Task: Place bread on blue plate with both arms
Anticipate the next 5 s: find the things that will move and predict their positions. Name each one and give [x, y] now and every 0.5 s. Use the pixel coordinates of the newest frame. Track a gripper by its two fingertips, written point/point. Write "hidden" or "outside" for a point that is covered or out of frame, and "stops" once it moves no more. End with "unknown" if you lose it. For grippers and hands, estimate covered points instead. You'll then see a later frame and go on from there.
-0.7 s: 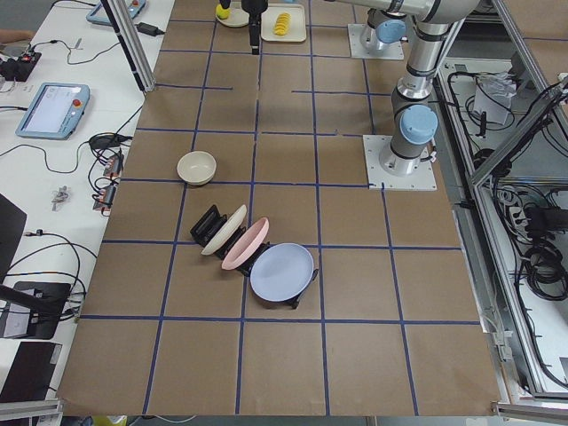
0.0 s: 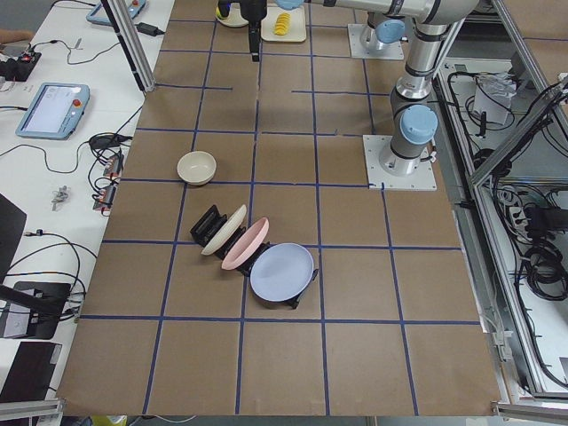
blue plate: [282, 272] [282, 272] [282, 272] [282, 272] [282, 272] [282, 272] [282, 272] [282, 272] [282, 272] [285, 266] [296, 247]
left gripper: [256, 62]/[256, 58] [261, 112]/[261, 106] [267, 161]/[267, 155] [273, 224]/[274, 216] [280, 299]/[281, 290] [278, 323]/[280, 313] [271, 313]/[275, 303] [271, 309]/[273, 302] [271, 306]/[273, 301] [272, 300]/[274, 295] [280, 280]/[282, 276]

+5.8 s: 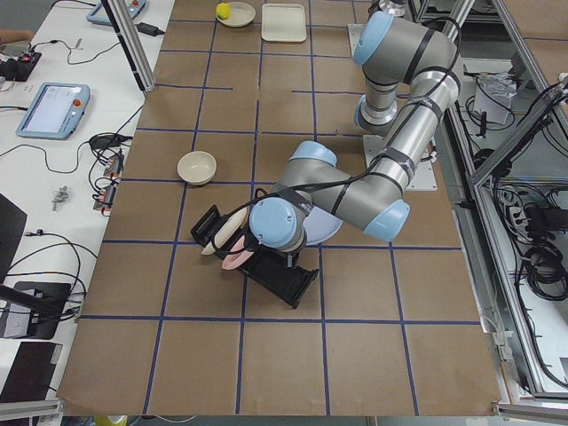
blue plate: [313, 218] [282, 161] [253, 107] [253, 91] [256, 84] stops
yellow ridged bread: hidden hidden hidden hidden [284, 0] [277, 17] [266, 41] [255, 64] [247, 80] stops
left gripper: [292, 250]/[294, 246] [263, 186]/[265, 182] [237, 125]/[239, 121] [239, 108]/[240, 104] [241, 99]/[241, 95] [242, 98]/[243, 94] [246, 89]/[247, 85] [251, 80]/[251, 76] [255, 73]/[255, 69] [259, 72]/[258, 68] [261, 72]/[260, 67]
right gripper: outside outside outside outside outside [272, 11]/[280, 14] [257, 27]/[266, 31] [241, 42]/[252, 48] [230, 49]/[242, 55] [228, 34]/[239, 38] [227, 25]/[238, 27]

